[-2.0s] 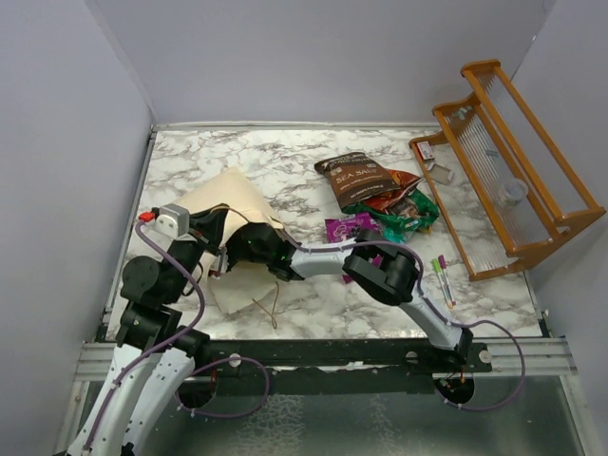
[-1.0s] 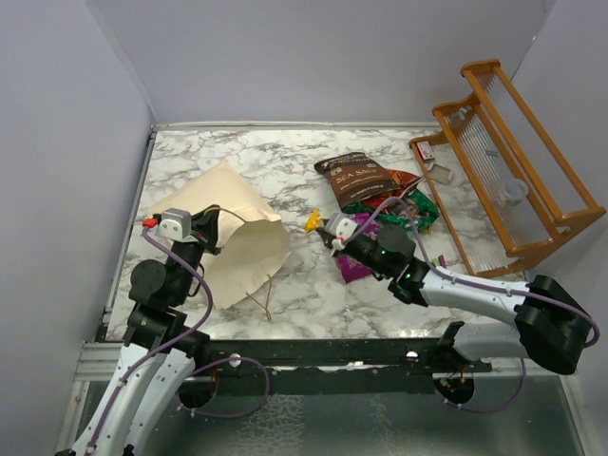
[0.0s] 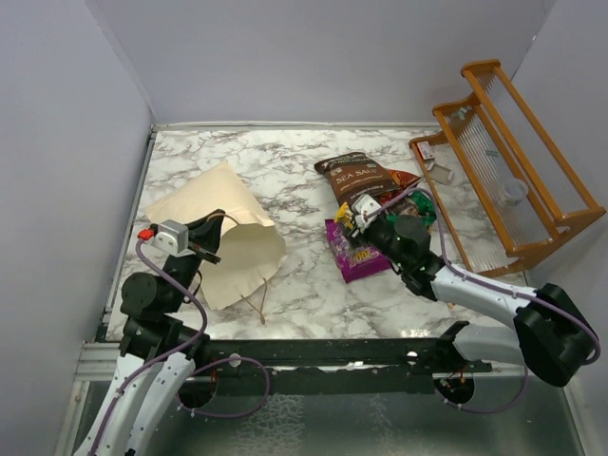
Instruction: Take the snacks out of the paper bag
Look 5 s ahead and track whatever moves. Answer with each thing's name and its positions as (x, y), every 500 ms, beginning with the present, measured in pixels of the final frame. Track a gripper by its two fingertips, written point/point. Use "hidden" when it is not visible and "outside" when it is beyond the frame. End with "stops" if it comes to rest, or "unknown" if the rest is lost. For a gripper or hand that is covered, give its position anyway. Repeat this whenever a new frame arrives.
cream paper bag: (221, 235) (219, 235) (217, 235) (217, 239) (217, 243) (217, 246) (220, 252) (218, 257) (219, 251) (225, 239) (231, 227)
yellow M&M's packet: (347, 218) (353, 222) (357, 224) stops
robot's left gripper: (223, 209)/(223, 209) (222, 208)/(222, 208) (227, 208)/(227, 208) (229, 208)/(229, 208) (240, 205)/(240, 205) (245, 202)/(245, 202) (261, 199)/(261, 199) (274, 210)/(274, 210) (267, 221)/(267, 221) (228, 213)/(228, 213) (226, 213)/(226, 213)
robot's right gripper: (337, 222)/(351, 206) (270, 286)/(267, 263) (212, 276)/(213, 259) (202, 264)/(206, 253) (197, 261)/(202, 248) (204, 277)/(202, 256) (191, 268)/(184, 246) (179, 255)/(176, 235) (179, 226)/(179, 219) (205, 210)/(205, 210) (213, 221)/(216, 210)

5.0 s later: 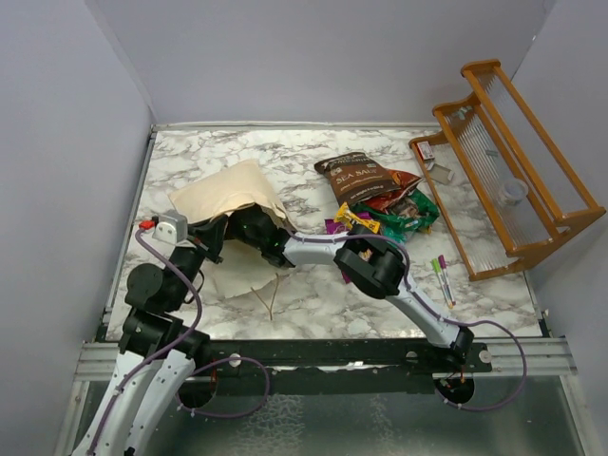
cream paper bag: (231, 227) (235, 221) (240, 215) (246, 212) (251, 212) (253, 211) (251, 210) (249, 209) (250, 208) (253, 206) (260, 206)
robot's left gripper: (226, 213)/(226, 213) (234, 209)/(234, 209) (232, 197)/(232, 197) (232, 196)/(232, 196) (225, 185)/(225, 185) (243, 188)/(243, 188) (259, 193)/(259, 193) (266, 195)/(266, 195) (259, 201)/(259, 201) (225, 196)/(225, 196) (226, 193)/(226, 193)
robot's right gripper: (213, 220)/(216, 210) (208, 232)/(217, 220) (216, 234)/(226, 226) (226, 223)/(230, 221) (227, 228)/(234, 223) (217, 208)/(236, 197) (213, 217)/(236, 201) (199, 214)/(216, 202) (204, 206)/(204, 206) (215, 205)/(215, 204) (234, 226)/(234, 226)

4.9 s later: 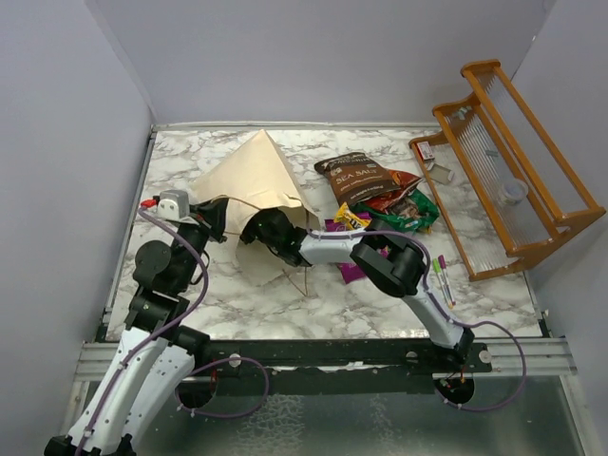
cream paper bag: (257, 205) (271, 213) (266, 227) (270, 222) (239, 216) (263, 202) (271, 186) (239, 177) stops
light green snack packet: hidden (242, 238) (235, 252) (247, 250) (267, 239) (331, 213) (371, 196) (363, 199) (369, 197) (371, 197) (368, 201)
robot's left gripper: (225, 194)/(225, 194) (227, 173)/(227, 173) (241, 173)/(241, 173) (232, 179)/(232, 179) (233, 175)/(233, 175) (225, 126)/(225, 126) (207, 123)/(207, 123) (164, 160)/(166, 158) (142, 173)/(167, 154) (141, 162)/(177, 150) (137, 156)/(185, 151)
robot's right gripper: (230, 223)/(231, 223) (237, 240)/(238, 240) (231, 253)/(231, 253) (250, 252)/(250, 251) (268, 241)/(268, 241) (349, 198)/(350, 198) (372, 195)/(373, 195) (358, 201)/(358, 201) (356, 199)/(357, 199) (369, 200)/(376, 200) (374, 177)/(404, 177)

